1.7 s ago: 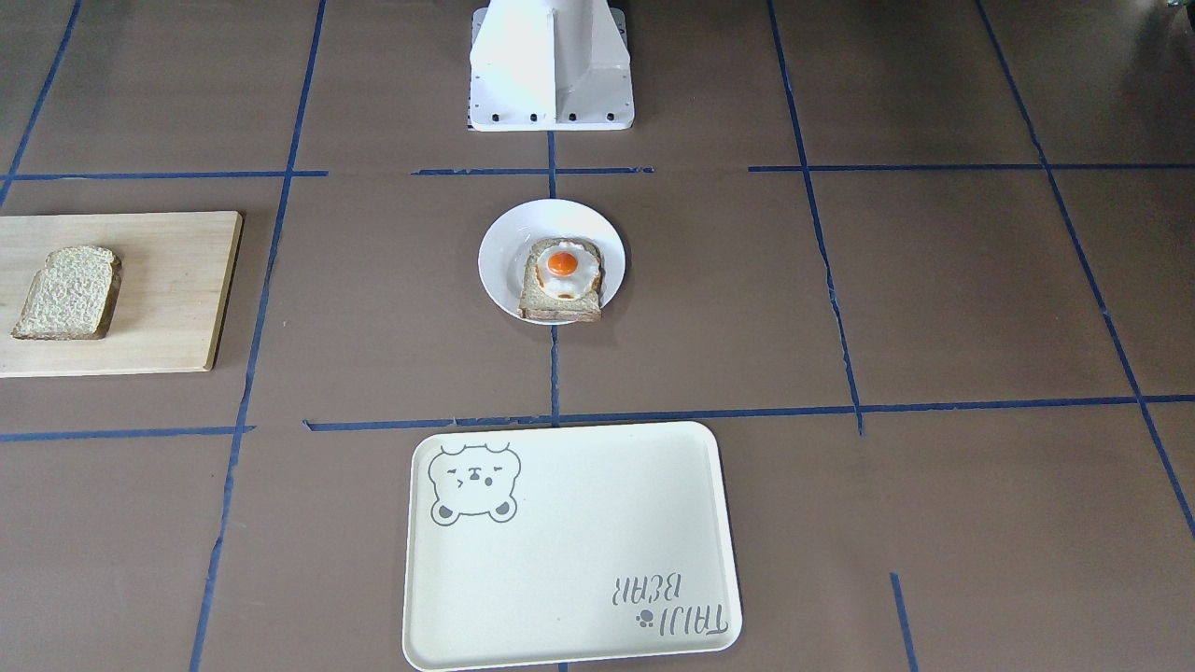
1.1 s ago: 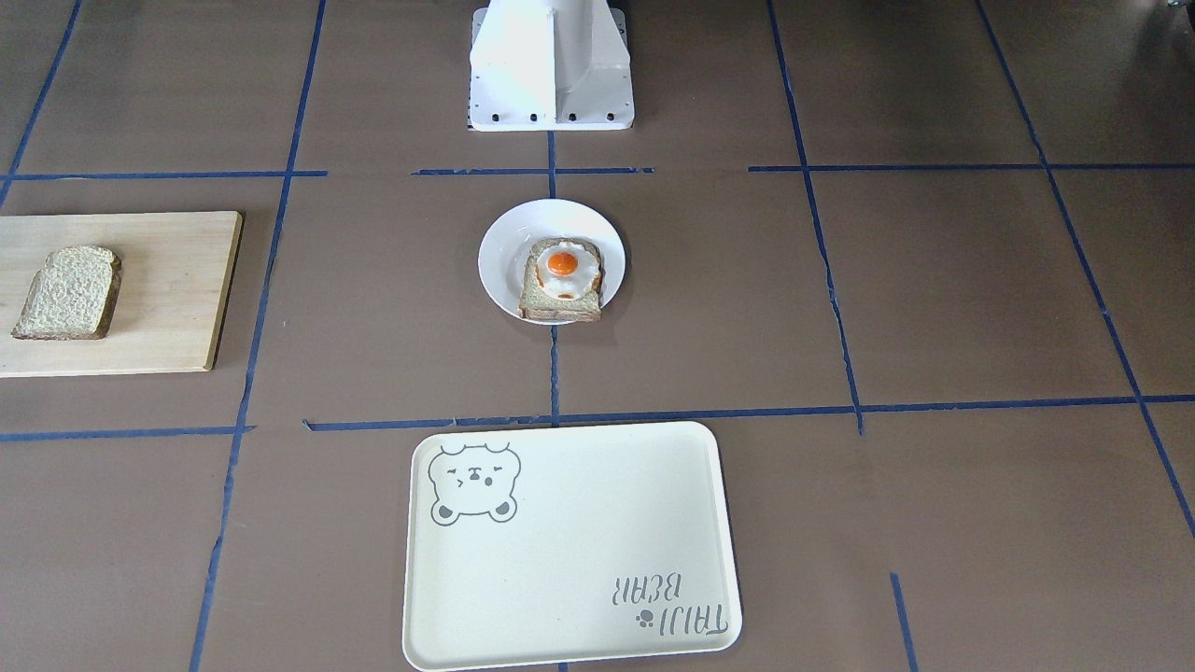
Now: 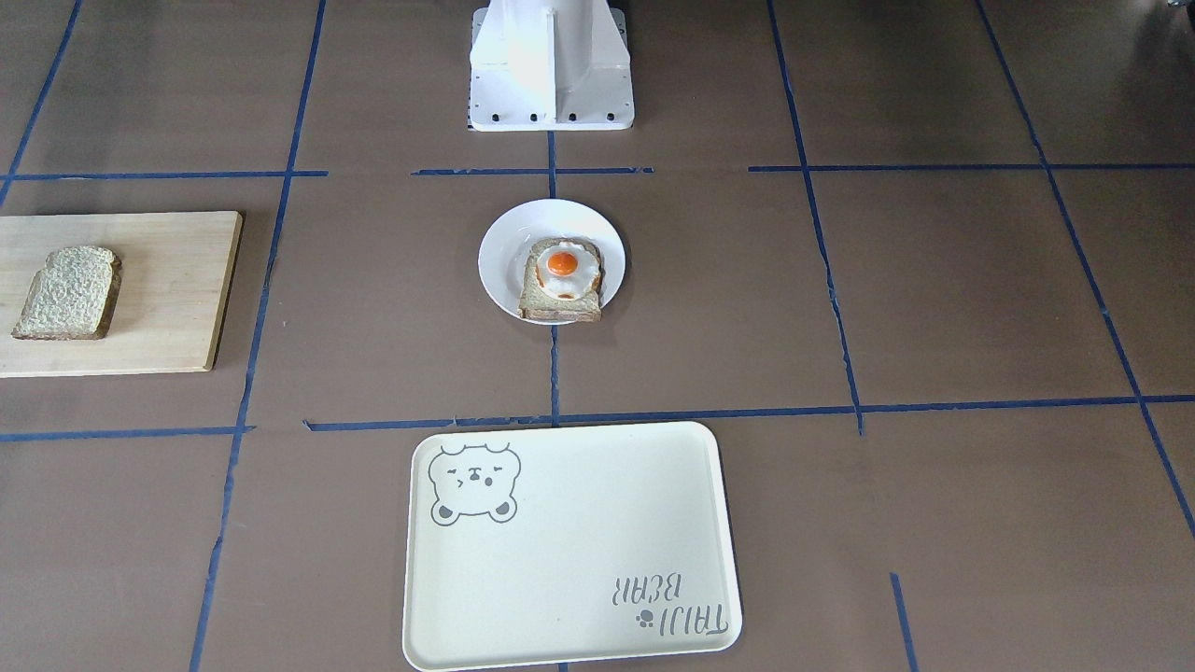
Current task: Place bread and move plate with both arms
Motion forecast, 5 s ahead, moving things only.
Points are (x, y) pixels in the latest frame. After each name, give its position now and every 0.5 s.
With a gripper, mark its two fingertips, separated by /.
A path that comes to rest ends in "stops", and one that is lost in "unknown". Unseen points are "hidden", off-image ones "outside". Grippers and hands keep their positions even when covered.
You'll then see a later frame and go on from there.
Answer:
plain bread slice: (69, 291) (69, 291) (69, 291) (69, 291) (69, 291) (71, 292) (78, 293) (84, 294) (100, 296) (145, 302) (253, 289)
robot's right gripper: outside (45, 288)/outside (57, 290)/(7, 289) (57, 291)/(13, 289) (54, 291)/(16, 289) (53, 290)/(22, 288) (41, 290)/(37, 290) (44, 289)/(41, 289) (54, 279)/(51, 280) (81, 276)/(78, 276) (249, 285)/(247, 285)

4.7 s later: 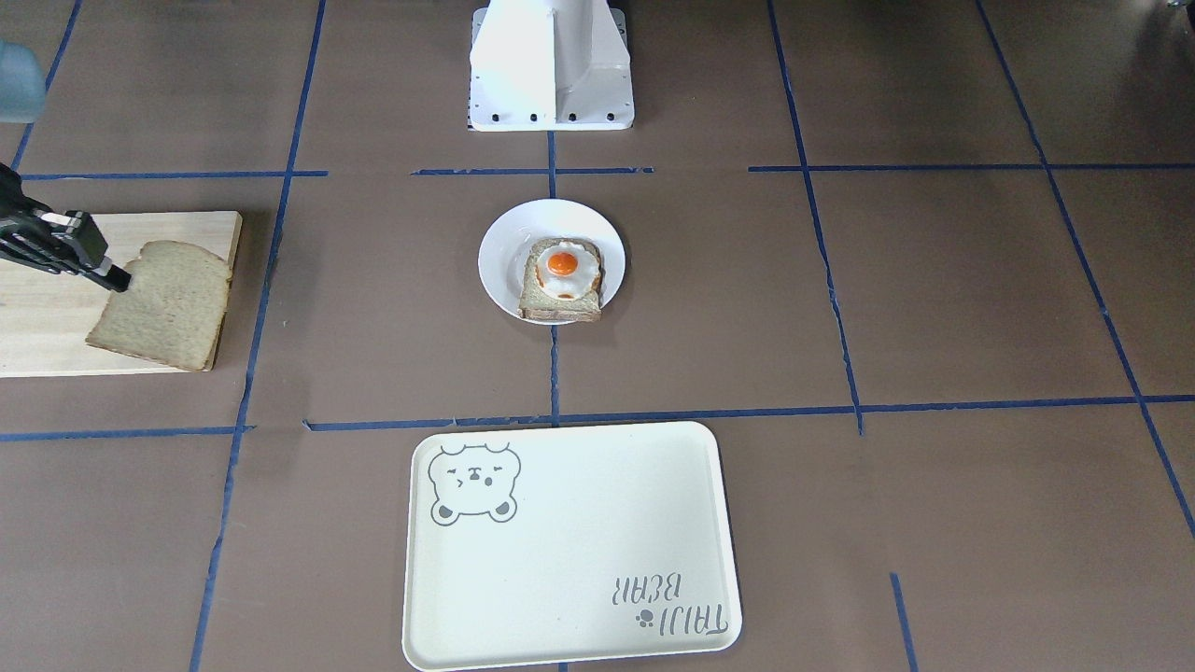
plain bread slice: (164, 304) (321, 277) (477, 250) (555, 240) (555, 245) stops
robot's left gripper: outside outside outside outside outside outside outside/(1179, 243) (1116, 291)/(1063, 278) (981, 297)/(940, 290) (829, 281)/(804, 271) (714, 254)/(693, 244)
robot's right gripper: (129, 285)/(127, 285) (357, 274)/(355, 274) (504, 228)/(502, 229) (528, 225)/(526, 226) (522, 242)/(521, 243) (538, 242)/(505, 255) (494, 275)/(435, 290) (373, 299)/(296, 307) (235, 297)/(143, 309) (137, 292)/(43, 309) (105, 287)/(11, 306)

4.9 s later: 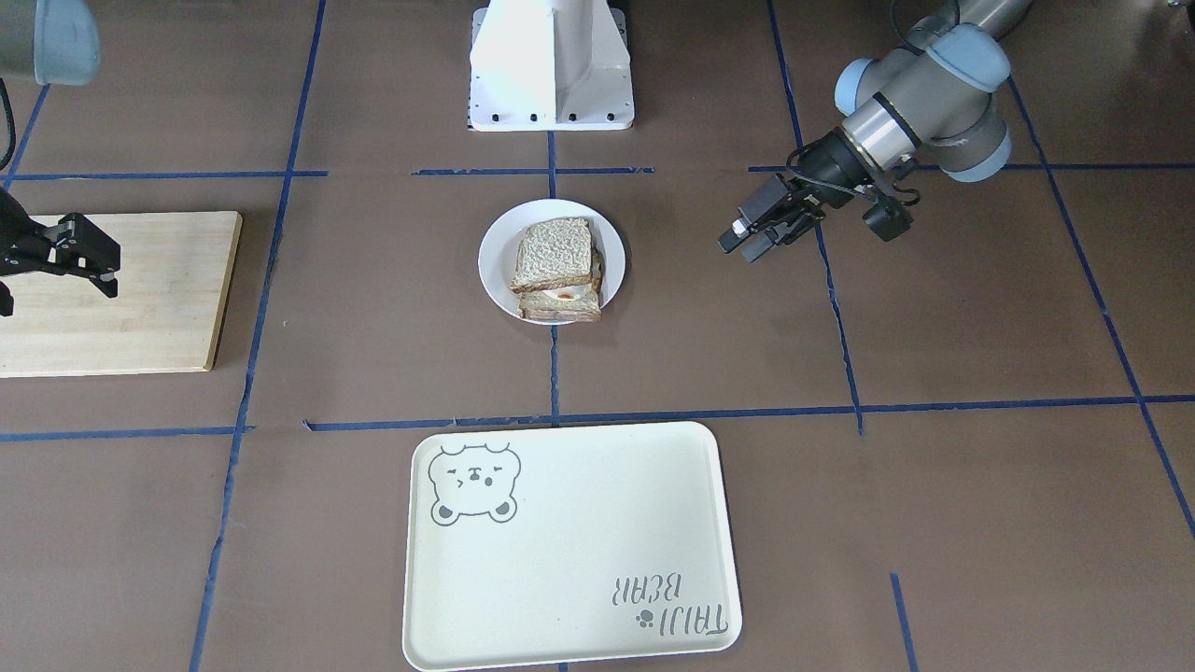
plain bread slice: (555, 254) (555, 254) (555, 254) (555, 254) (555, 254) (553, 255) (547, 257) (538, 257) (514, 251) (497, 259) (528, 367)
round white plate: (551, 261) (551, 261) (551, 261) (551, 261) (551, 261) (550, 262) (545, 263) (538, 263) (519, 256) (506, 262) (536, 365)
bread slice with fried egg: (562, 280) (562, 280) (562, 280) (562, 280) (562, 280) (561, 280) (556, 281) (550, 282) (529, 277) (516, 285) (553, 385)
robot's left gripper: (747, 261)/(723, 250) (659, 250)/(642, 243) (631, 257)/(617, 253) (624, 258)/(610, 254) (618, 255)/(604, 251) (606, 255)/(592, 251) (599, 255)/(587, 252) (587, 247)/(584, 246) (563, 230)/(562, 229) (540, 246)/(538, 245) (569, 323)/(568, 324)
robot's right gripper: (112, 290)/(17, 308) (85, 286)/outside (79, 287)/outside (76, 287)/outside (74, 287)/outside (68, 288)/outside (64, 288)/outside (60, 289)/outside (47, 288)/outside outside outside

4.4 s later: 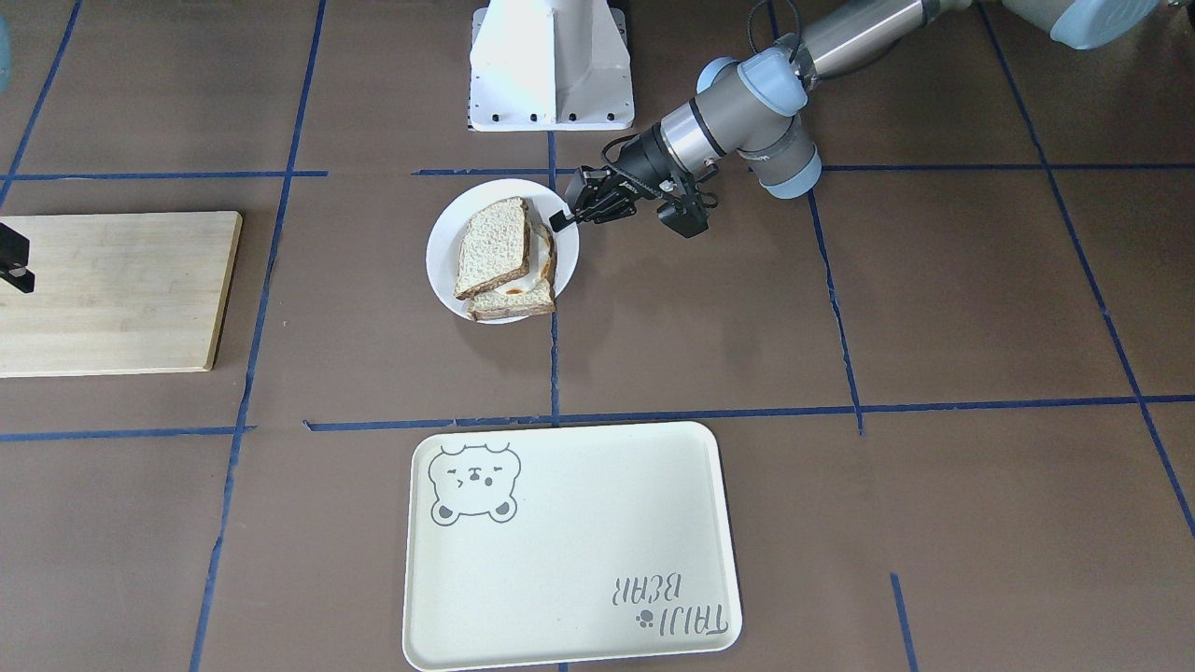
plain bread slice: (493, 246) (524, 354) (556, 462) (565, 527) (557, 542) stops
round white plate: (502, 250) (532, 353) (562, 455) (572, 518) (566, 533) stops
bread slice with fried egg: (512, 273) (549, 373) (586, 473) (598, 534) (590, 548) stops
robot's left gripper: (540, 241)/(538, 240) (565, 310)/(564, 310) (591, 420)/(591, 421) (585, 463)/(585, 464) (582, 473)/(579, 477) (634, 447)/(620, 470) (761, 391)/(727, 418) (941, 352)/(880, 372) (1084, 322)/(1010, 332) outside/(1165, 294) outside

